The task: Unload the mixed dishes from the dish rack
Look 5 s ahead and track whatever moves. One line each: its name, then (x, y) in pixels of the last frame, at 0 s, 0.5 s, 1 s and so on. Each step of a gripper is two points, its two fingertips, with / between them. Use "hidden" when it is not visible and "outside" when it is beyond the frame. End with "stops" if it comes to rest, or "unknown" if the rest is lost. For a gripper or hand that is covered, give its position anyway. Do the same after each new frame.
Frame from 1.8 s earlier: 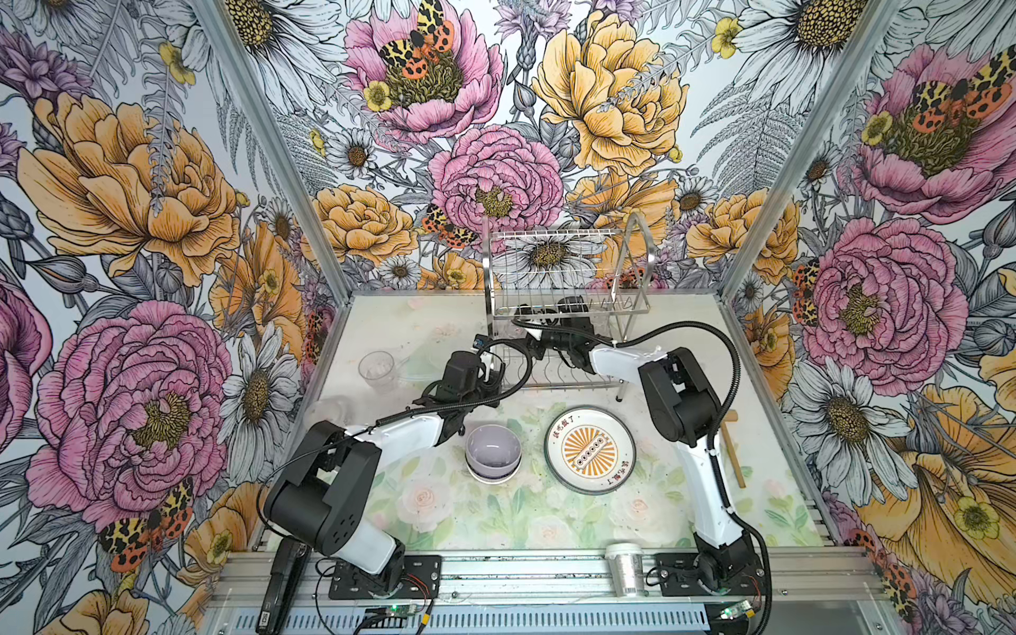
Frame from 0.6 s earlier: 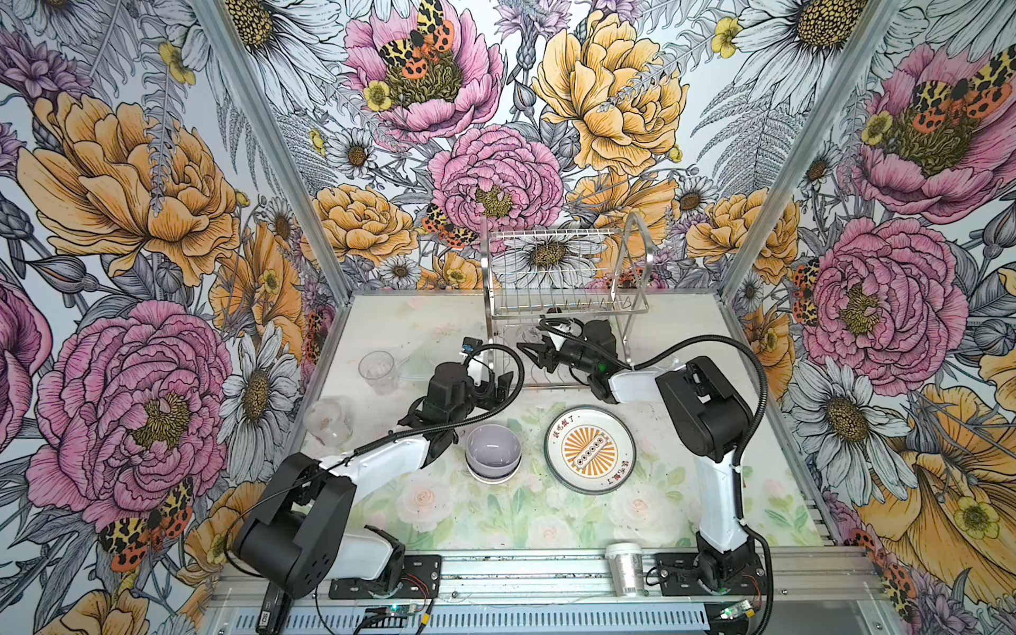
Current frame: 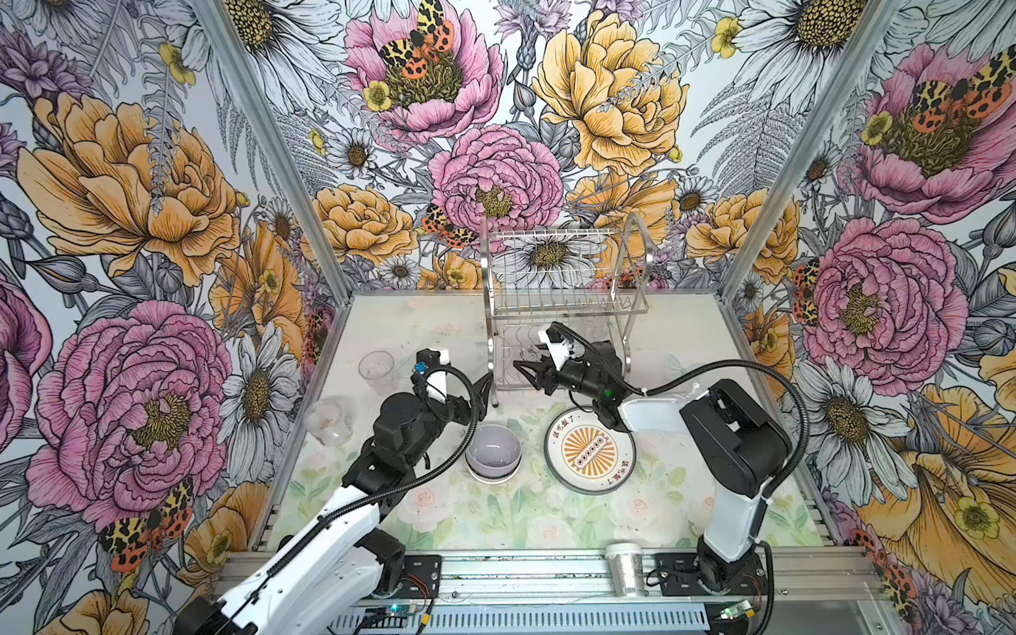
pale green transparent cup: (519, 378) (535, 378) (549, 378) (555, 379) (557, 380) (558, 381) (559, 381) (545, 386) hidden hidden hidden
robot's left gripper: (451, 363)/(491, 374) (460, 384)/(495, 393) (497, 386)/(528, 399) (525, 378)/(552, 390) (552, 372)/(570, 381) (559, 380)/(569, 384) (565, 379)/(568, 380) (552, 384)/(554, 385) (487, 377)/(490, 378) (433, 368)/(436, 368) (437, 367)/(440, 367)
robot's right gripper: (516, 360)/(528, 348) (536, 352)/(548, 351) (552, 357)/(558, 368) (557, 356)/(559, 370) (558, 359)/(559, 374) (561, 359)/(561, 373) (561, 357)/(560, 373) (572, 350)/(575, 372) (575, 365)/(598, 363) (559, 385)/(586, 362) (546, 401)/(569, 367)

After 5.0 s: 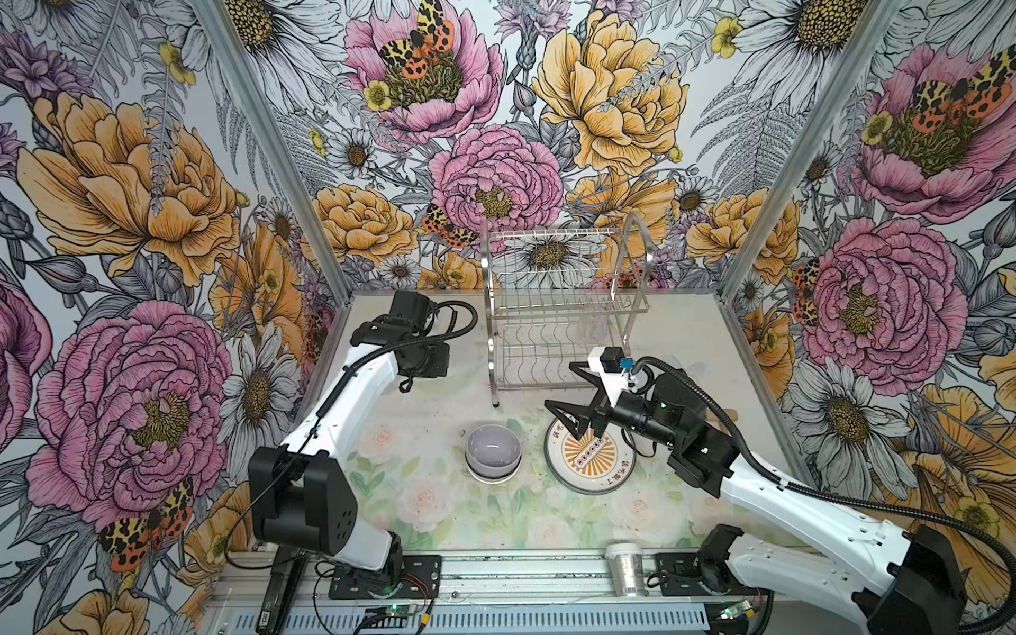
robot's left gripper: (437, 367)/(440, 367) (430, 368)/(433, 368) (426, 376)/(429, 376) (427, 374)/(432, 374) (421, 369)/(439, 371) (406, 342)/(444, 342) (413, 356)/(455, 356) (455, 376)/(493, 389) (478, 371)/(512, 380) (487, 368)/(510, 372) (491, 368)/(504, 370)
robot's right gripper: (546, 401)/(569, 367) (546, 403)/(570, 368) (547, 401)/(572, 366) (548, 399)/(574, 366) (551, 396)/(578, 363) (569, 391)/(603, 361) (601, 400)/(643, 378) (602, 399)/(644, 380) (597, 394)/(638, 378) (591, 390)/(630, 373) (573, 369)/(609, 350)

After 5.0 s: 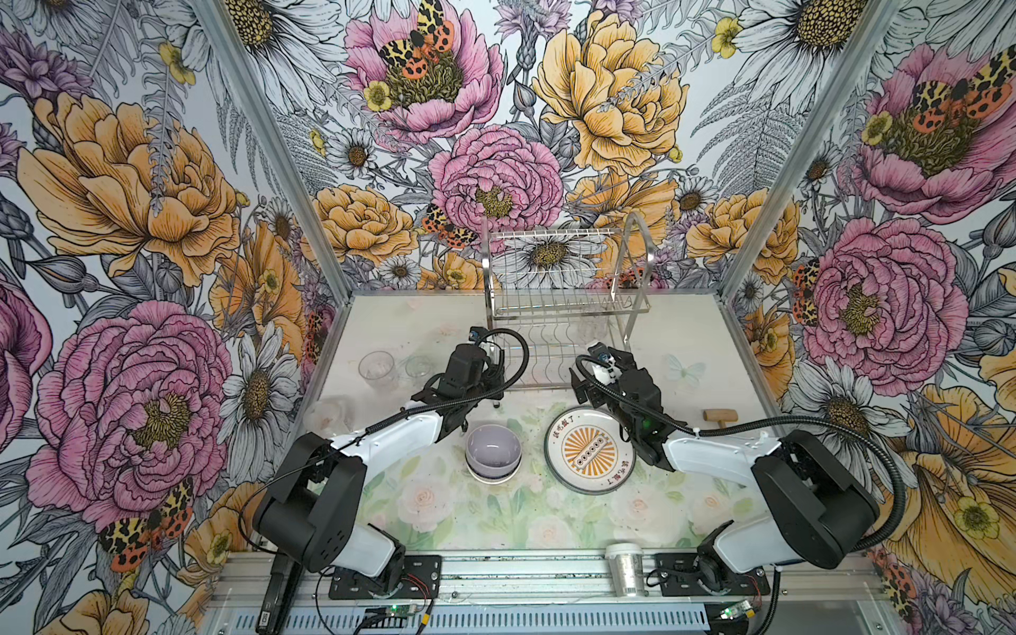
robot's right gripper: (573, 369)/(609, 350) (567, 355)/(602, 335) (573, 345)/(604, 323) (570, 333)/(600, 311) (568, 329)/(595, 305) (559, 334)/(583, 307) (554, 335)/(579, 308) (566, 327)/(594, 302) (572, 325)/(600, 300) (572, 321)/(595, 300) (570, 318)/(591, 301)

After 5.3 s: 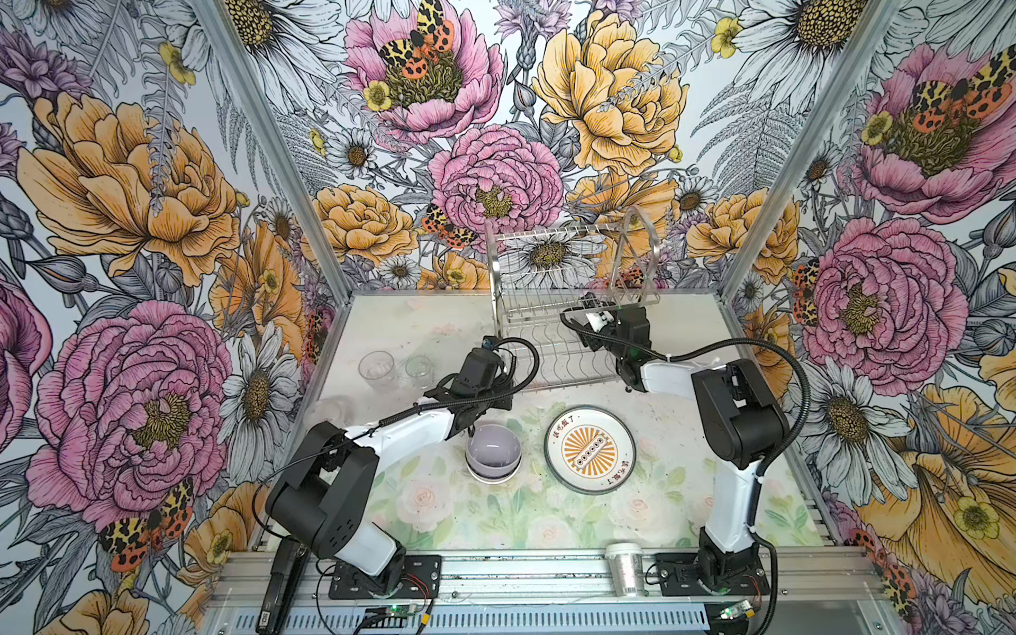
clear faceted cup: (583, 333) (579, 340) (575, 346) (568, 354) (566, 366) (571, 375) (576, 382) (580, 385) stops
robot's left gripper: (499, 382)/(513, 384) (500, 380)/(512, 381) (500, 375)/(507, 376) (497, 372)/(504, 373) (492, 366)/(500, 367) (489, 360)/(512, 362) (473, 369)/(513, 373) (473, 384)/(510, 391) (530, 394)/(560, 407) (562, 382)/(587, 394) (582, 384)/(598, 393)
robot's right gripper: (572, 319)/(593, 303) (569, 325)/(591, 312) (571, 330)/(593, 316) (564, 337)/(586, 323) (562, 351)/(584, 337) (570, 357)/(593, 345) (585, 358)/(606, 353) (590, 356)/(603, 365) (593, 358)/(599, 374) (598, 361)/(602, 379) (603, 360)/(606, 378)

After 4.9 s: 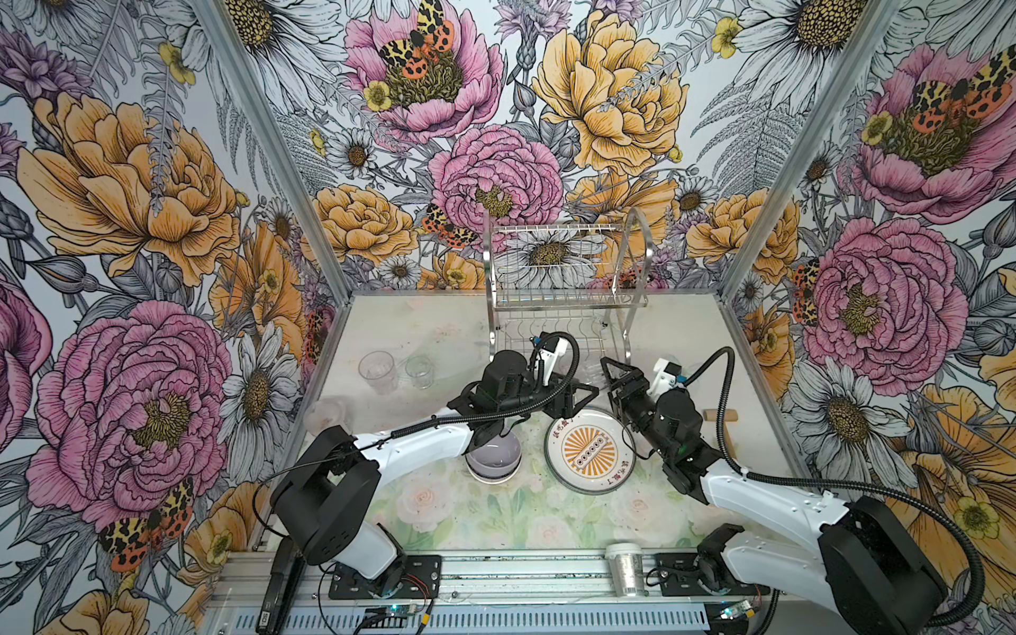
clear faceted cup: (586, 386) (586, 385) (586, 382) (581, 376) hidden hidden hidden hidden (448, 354) stops
robot's left gripper: (580, 383)/(598, 392) (592, 391)/(595, 392) (599, 389)/(601, 390) (591, 373)/(593, 374) (577, 364)/(579, 366) (498, 367)/(501, 367) (446, 359)/(449, 359) (453, 346)/(455, 346) (462, 347)/(465, 347) stops
robot's right gripper: (603, 360)/(605, 379) (605, 360)/(606, 379) (611, 360)/(613, 380) (638, 370)/(660, 380) (615, 391)/(654, 380) (611, 397)/(651, 375) (594, 401)/(627, 371) (589, 399)/(621, 368) (595, 398)/(629, 368) (599, 394)/(636, 368) (600, 397)/(637, 372)

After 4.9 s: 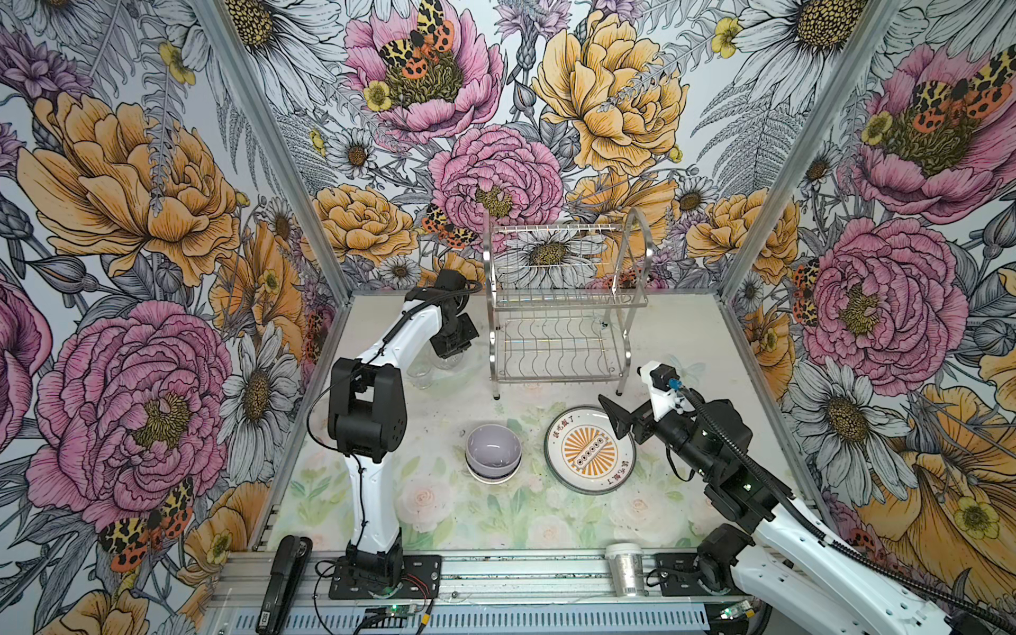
robot's left gripper: (462, 349)/(464, 348) (462, 353)/(467, 350) (461, 348)/(470, 343) (450, 323)/(476, 310) (439, 338)/(482, 331) (389, 387)/(434, 374) (392, 390)/(437, 385) (377, 387)/(421, 381) (386, 381)/(428, 377) (391, 366)/(432, 364) (386, 371)/(426, 368)
robot's right gripper: (600, 396)/(637, 371) (602, 399)/(639, 374) (603, 400)/(641, 375) (605, 399)/(643, 375) (632, 385)/(677, 371) (662, 374)/(713, 372) (681, 385)/(728, 392) (691, 386)/(734, 402) (688, 377)/(729, 391) (669, 363)/(710, 370) (669, 365)/(710, 372)

